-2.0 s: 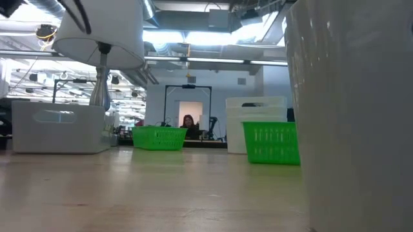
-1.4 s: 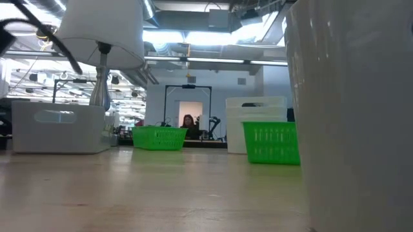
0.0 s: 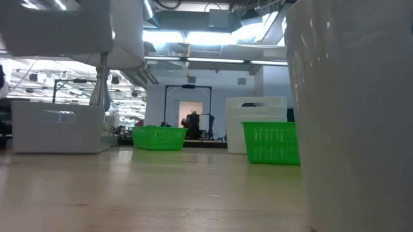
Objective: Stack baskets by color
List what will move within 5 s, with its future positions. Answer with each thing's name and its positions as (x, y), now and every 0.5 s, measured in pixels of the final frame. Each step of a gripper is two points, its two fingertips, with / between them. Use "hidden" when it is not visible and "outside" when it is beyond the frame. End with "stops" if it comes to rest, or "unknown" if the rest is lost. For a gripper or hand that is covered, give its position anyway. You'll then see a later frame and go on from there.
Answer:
white plastic bin: (63, 127) (63, 127) (67, 127) (71, 127) (72, 127) (72, 127) (72, 127) (79, 127) stops
white plastic bin: (55, 23) (65, 59) (71, 73) (75, 65) (73, 62) (71, 66) (76, 70) (82, 79) (78, 66) (70, 58) (76, 63)
robot's left gripper: (99, 33)/(99, 33) (108, 52)/(108, 52) (110, 70)/(110, 70) (119, 71)/(119, 71) (121, 71)/(121, 71) (115, 71)/(115, 71) (120, 73)/(120, 73) (120, 73)/(119, 72) (118, 72)/(118, 72) (108, 81)/(108, 81) (113, 87)/(113, 87)

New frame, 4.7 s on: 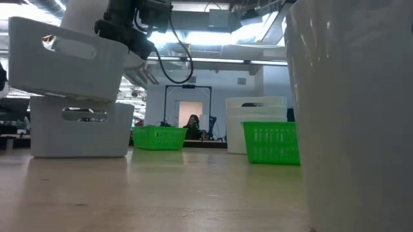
white plastic bin: (81, 127) (81, 127) (81, 127) (90, 127) (93, 127) (72, 127) (66, 126) stops
white plastic bin: (67, 61) (81, 65) (88, 69) (92, 97) (94, 105) (73, 106) (67, 109) stops
robot's left gripper: (107, 85)/(107, 85) (118, 89)/(118, 89) (118, 89)/(118, 89) (110, 95)/(109, 94) (108, 99)/(108, 99) (110, 99)/(110, 99) (117, 93)/(117, 93) (137, 43)/(138, 41) (129, 9)/(129, 7) outside outside

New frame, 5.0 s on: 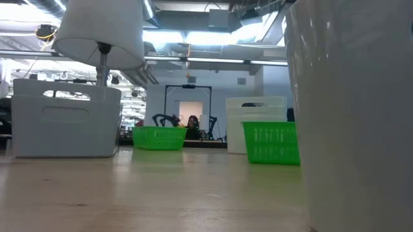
white plastic bin: (66, 126) (66, 126) (66, 126) (66, 126) (66, 126) (66, 126) (66, 126) (72, 127) (109, 129) (134, 130) (135, 130)
white plastic bin: (66, 110) (66, 110) (66, 110) (66, 110) (66, 110) (66, 110) (66, 110) (72, 110) (108, 113) (132, 114) (133, 115)
white plastic bin: (365, 116) (365, 116) (365, 116) (342, 116) (284, 42) (232, 12) (227, 11) (226, 16) (225, 22) (209, 27) (181, 34)
robot's left gripper: outside outside outside outside outside (65, 42)/(65, 41) (30, 96)/(32, 96) (41, 101)/(43, 103) (82, 116)/(84, 117) (109, 102)/(112, 102) (103, 52)/(105, 51)
robot's right gripper: outside (326, 11)/(292, 31) (357, 69)/(313, 87) (329, 159)/(307, 161) (259, 96)/(259, 96) (215, 29)/(215, 29) (213, 27)/(213, 27) (212, 35)/(212, 35) (211, 39)/(211, 39) (196, 41)/(196, 41) (164, 27)/(164, 27)

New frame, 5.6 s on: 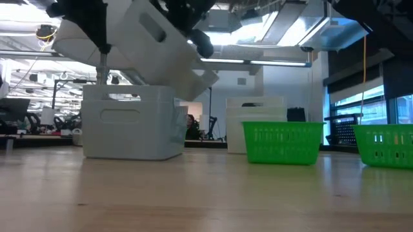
white plastic bin: (135, 130) (136, 129) (146, 129) (158, 130) (170, 130) (185, 130) (191, 130) (197, 130) (197, 130) (199, 130) (202, 131)
white plastic bin: (133, 115) (136, 114) (146, 113) (158, 113) (170, 113) (185, 112) (191, 111) (197, 111) (197, 111) (199, 111) (203, 111)
white plastic bin: (162, 50) (171, 51) (173, 60) (173, 70) (173, 81) (188, 70) (194, 59) (199, 48) (195, 46) (198, 48) (206, 53)
robot's left gripper: (105, 46)/(107, 45) (104, 46)/(106, 46) (100, 48)/(102, 47) (100, 48)/(102, 47) (100, 47)/(102, 47) (104, 46)/(106, 46) (125, 41)/(127, 40) (128, 52)/(129, 52) (129, 50)/(129, 49) (90, 55)/(89, 54) (61, 47)/(59, 45)
robot's right gripper: (152, 55)/(152, 55) (156, 58)/(156, 58) (152, 69)/(149, 66) (151, 64)/(150, 64) (159, 53)/(159, 53) (169, 48)/(169, 48) (168, 41)/(168, 41) (169, 38)/(169, 38) (170, 41)/(170, 41) (171, 44)/(171, 44) (176, 52)/(176, 52)

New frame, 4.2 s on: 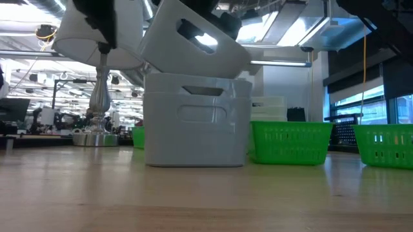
white plastic bin: (197, 130) (200, 130) (203, 131) (206, 131) (209, 131) (212, 130) (214, 130) (214, 130) (215, 130) (223, 128) (223, 128)
white plastic bin: (197, 111) (201, 111) (204, 110) (207, 110) (210, 110) (212, 109) (215, 109) (215, 109) (216, 108) (223, 104) (223, 104)
white plastic bin: (194, 45) (201, 50) (209, 55) (216, 60) (216, 68) (215, 76) (215, 84) (215, 84) (216, 85) (224, 84) (224, 85)
robot's left gripper: (119, 48)/(118, 46) (79, 54)/(78, 52) (44, 43)/(42, 42) (37, 38)/(36, 36) (38, 38)/(37, 37) (39, 38)/(38, 37) (42, 39)/(41, 37) (50, 39)/(49, 38) stops
robot's right gripper: (170, 43)/(170, 43) (170, 44)/(170, 44) (183, 55)/(183, 55) (184, 54)/(183, 53) (181, 62)/(180, 62) (181, 60)/(169, 56) (181, 42)/(170, 37) (182, 47)/(178, 47) (193, 63)/(188, 64) (191, 60)/(185, 63) (194, 35)/(188, 38)

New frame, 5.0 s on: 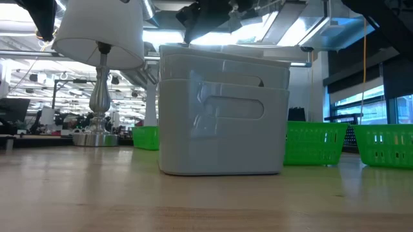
white plastic bin: (223, 128) (225, 128) (227, 128) (227, 128) (227, 128) (227, 128) (156, 122) (130, 121) stops
white plastic bin: (223, 104) (226, 104) (228, 103) (228, 103) (228, 103) (228, 103) (157, 90) (131, 88) stops
white plastic bin: (224, 85) (226, 81) (228, 76) (228, 77) (228, 77) (228, 78) (158, 59) (134, 54) stops
robot's left gripper: (51, 40)/(51, 38) (52, 40)/(52, 38) (52, 40)/(52, 38) (55, 40)/(54, 38) (84, 26)/(83, 25) (83, 18)/(82, 16) stops
robot's right gripper: (194, 35)/(188, 38) (194, 36)/(187, 40) (195, 81)/(188, 84) (206, 16)/(198, 21) (274, 22)/(264, 33) (268, 105)/(260, 109) (181, 75)/(175, 80) (201, 57)/(204, 64) (213, 66)/(219, 72) (246, 80)/(252, 83) (266, 107)/(274, 108)

